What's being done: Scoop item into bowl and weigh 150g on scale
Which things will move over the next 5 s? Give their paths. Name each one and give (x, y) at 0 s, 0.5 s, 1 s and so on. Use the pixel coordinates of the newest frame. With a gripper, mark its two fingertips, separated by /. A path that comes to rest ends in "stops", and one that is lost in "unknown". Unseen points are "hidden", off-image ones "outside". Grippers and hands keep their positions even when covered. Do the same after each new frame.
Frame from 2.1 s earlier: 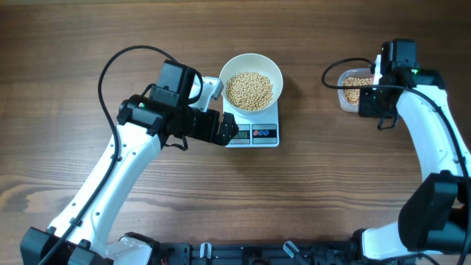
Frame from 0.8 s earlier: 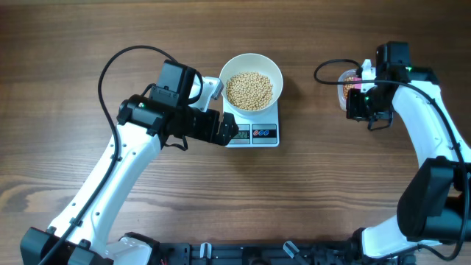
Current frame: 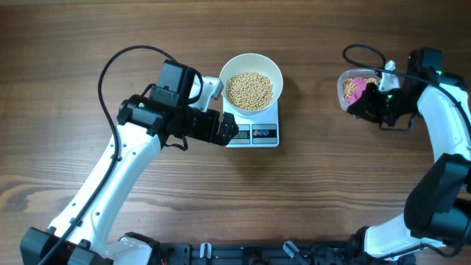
pink plastic scoop: (358, 90) (364, 91) (375, 94) (379, 93) (360, 88) (331, 81) (300, 70) (269, 60) (267, 58) (268, 59) (263, 60)
robot's right gripper: (349, 110)/(349, 110) (354, 107)/(354, 108) (376, 113)/(376, 113) (379, 116)/(379, 116) (371, 115)/(371, 115) (331, 109)/(331, 109) (300, 92)/(300, 92) (279, 85)/(279, 84) (281, 85)/(281, 85) (283, 85)/(284, 84) (278, 86)/(279, 86)

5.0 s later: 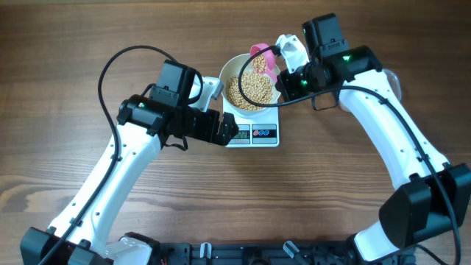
pink plastic scoop: (263, 60) (263, 60) (262, 59) (266, 59) (266, 60) (266, 62) (259, 65) (261, 65) (263, 62) (266, 57) (302, 52)
robot's right gripper: (278, 86)/(278, 86) (278, 86)/(279, 86) (280, 85)/(280, 84) (283, 84)/(283, 84) (281, 88)/(281, 88) (282, 87)/(282, 87) (277, 90)/(278, 90) (280, 89)/(280, 89) (283, 87)/(283, 87) (275, 86)/(275, 86) (299, 71)/(299, 71)

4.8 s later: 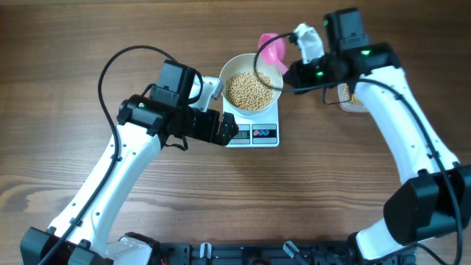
pink plastic scoop: (273, 51) (347, 54) hidden hidden hidden (359, 85) (359, 88) (358, 84) (358, 80) (346, 75) (290, 61)
robot's right gripper: (286, 78)/(287, 77) (341, 80)/(341, 80) (374, 86)/(374, 86) (377, 107)/(377, 107) (364, 113)/(365, 113) (351, 113)/(351, 113) (359, 108)/(360, 108) (364, 104)/(364, 105) (367, 105)/(367, 105) (357, 95)/(357, 96) (299, 83)/(299, 83)

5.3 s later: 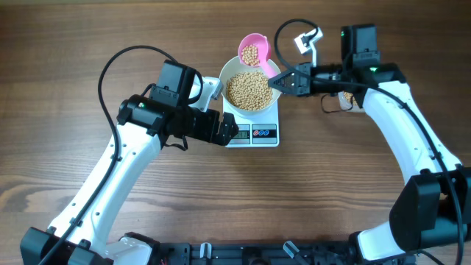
pink plastic scoop: (257, 53) (264, 58) (269, 66) (266, 68) stops
robot's right gripper: (270, 83)/(270, 83) (274, 87)/(274, 87) (278, 96)/(278, 96) stops

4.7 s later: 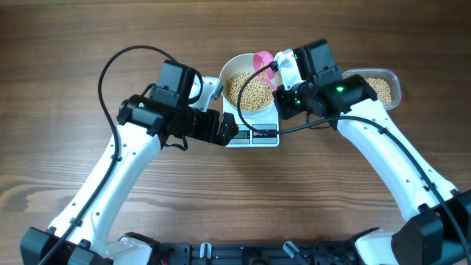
pink plastic scoop: (265, 67) (264, 68) (263, 69) (262, 70) (259, 72) (258, 72) (258, 68) (257, 67) (257, 67) (257, 72) (273, 59)
robot's right gripper: (277, 97)/(278, 97) (277, 97)/(278, 97) (277, 98)/(278, 98) (276, 99)/(276, 99) (272, 101)/(272, 101) (272, 101)/(272, 100) (274, 97)/(274, 97) (274, 97)/(274, 97) (275, 97)/(275, 96) (271, 102)/(271, 102) (281, 88)/(281, 88)

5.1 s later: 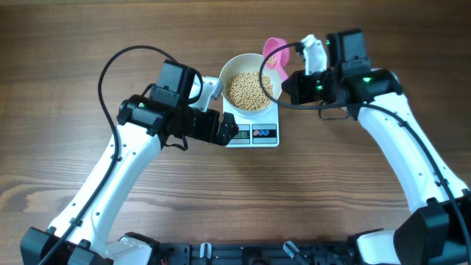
pink plastic scoop: (277, 55) (336, 32) (399, 59) (403, 63) hidden (341, 2) (263, 40) (274, 40) (359, 60) (391, 66) (345, 52)
robot's right gripper: (285, 85)/(285, 85) (339, 67)/(339, 67) (401, 95)/(401, 95) (395, 98)/(395, 98) (372, 90)/(372, 90) (335, 33)/(335, 33) (276, 74)/(277, 73) (286, 73)/(286, 73) (378, 92)/(378, 92) (398, 98)/(398, 98) (347, 81)/(347, 81)

